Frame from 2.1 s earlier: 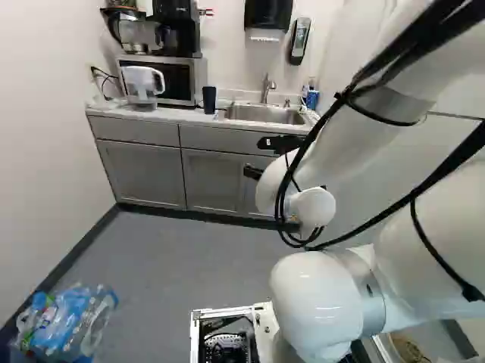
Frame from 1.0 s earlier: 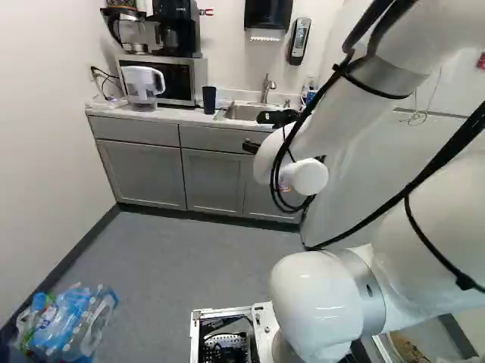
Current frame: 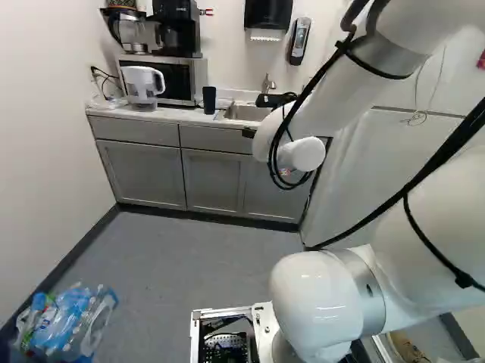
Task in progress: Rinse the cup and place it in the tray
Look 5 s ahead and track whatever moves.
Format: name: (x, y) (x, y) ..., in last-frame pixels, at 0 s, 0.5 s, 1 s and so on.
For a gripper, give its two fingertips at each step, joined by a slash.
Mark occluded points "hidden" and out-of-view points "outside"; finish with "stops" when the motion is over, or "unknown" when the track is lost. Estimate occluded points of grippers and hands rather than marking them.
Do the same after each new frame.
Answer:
black two-finger gripper: (246, 129)/(284, 133) (246, 125)/(285, 128) (247, 120)/(286, 123) (249, 116)/(288, 119) (251, 110)/(291, 113) (254, 102)/(293, 105) (256, 94)/(295, 97) (256, 89)/(296, 92) stops

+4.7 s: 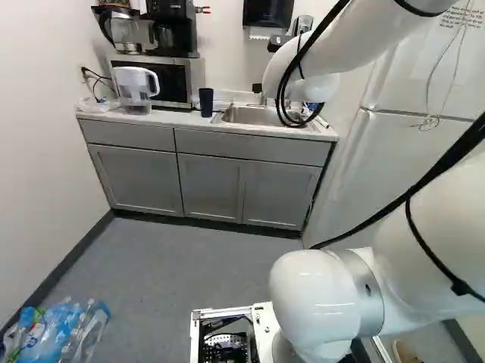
metal faucet: (266, 90) (266, 91) (265, 91) (273, 93) (286, 96) (299, 100) stops

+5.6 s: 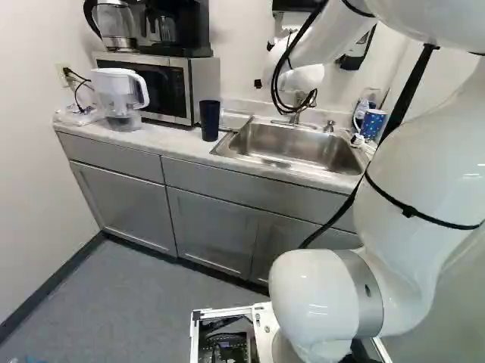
black two-finger gripper: (258, 84)/(293, 87) (261, 83)/(294, 86) (264, 83)/(296, 86) (267, 84)/(299, 87) (269, 84)/(301, 87) (270, 84)/(301, 87) (271, 83)/(302, 86) (271, 82)/(302, 85) (271, 79)/(302, 82) stops

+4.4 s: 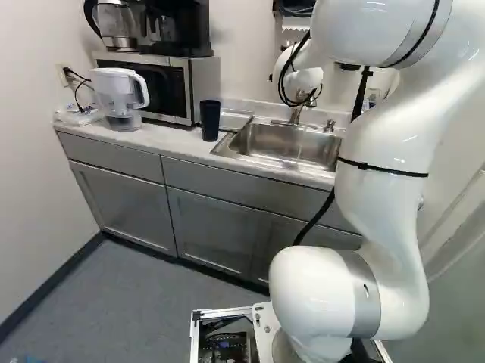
black two-finger gripper: (272, 78)/(302, 81) (271, 77)/(301, 80) (268, 78)/(299, 81) (263, 79)/(296, 82) (258, 80)/(293, 83) (253, 91)/(289, 94) (253, 102)/(288, 105) (253, 114)/(289, 117) (256, 123)/(291, 126) (261, 127)/(297, 130) (267, 127)/(303, 131)

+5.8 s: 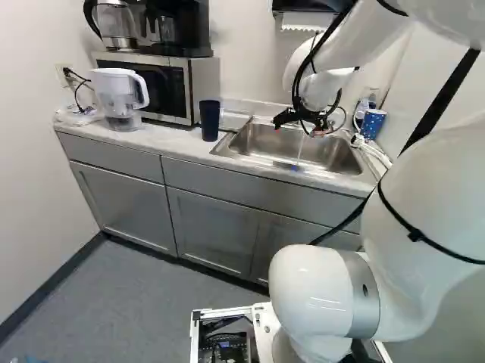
black two-finger gripper: (277, 129)/(313, 132) (281, 130)/(318, 134) (283, 131)/(320, 135) (279, 130)/(316, 134) (268, 130)/(306, 134) (257, 131)/(294, 134) (244, 132)/(282, 134) (231, 133)/(269, 134) (219, 133)/(257, 134) (208, 134)/(246, 133) (202, 134)/(240, 132)

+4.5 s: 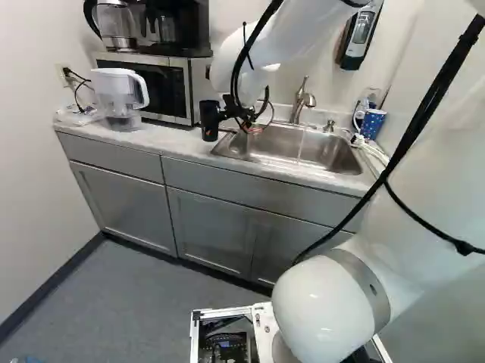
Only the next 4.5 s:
black two-finger gripper: (208, 134)/(246, 133) (202, 134)/(240, 132) (200, 133)/(238, 132) (197, 131)/(234, 131) (195, 129)/(232, 129) (194, 126)/(230, 125) (193, 122)/(230, 122) (194, 121)/(229, 121) (196, 123)/(225, 123) (199, 123)/(221, 123)

